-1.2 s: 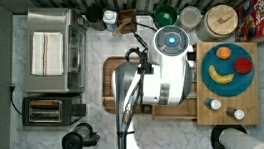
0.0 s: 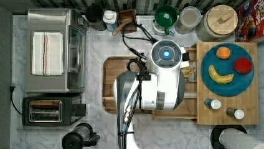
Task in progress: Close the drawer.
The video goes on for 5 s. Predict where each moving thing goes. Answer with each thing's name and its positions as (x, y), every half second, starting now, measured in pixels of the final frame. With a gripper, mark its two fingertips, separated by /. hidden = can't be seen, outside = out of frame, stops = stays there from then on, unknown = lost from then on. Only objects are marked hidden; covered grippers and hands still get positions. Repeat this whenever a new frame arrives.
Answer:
wooden drawer with black handle: (175, 83) (175, 83) (175, 83) (175, 83) (175, 83) (177, 83) (182, 83) (193, 83) (210, 83) (217, 83) (217, 83)
bag of chips: (181, 72) (181, 72) (181, 72) (181, 72) (181, 72) (182, 72) (187, 72) (198, 72) (207, 72) hidden hidden
pale wooden stick: (187, 95) (187, 95) (187, 95) (187, 95) (187, 95) (188, 95) (194, 95) hidden hidden hidden hidden
gripper: (162, 74)/(148, 66) (157, 78)/(138, 74) (135, 71)/(127, 70) (130, 75)/(126, 75) (133, 74)/(129, 74) (141, 78)/(138, 78) (147, 77)/(144, 77) (157, 76)/(154, 77) (177, 74)/(174, 75) (183, 74)/(180, 74) (185, 76)/(182, 76)

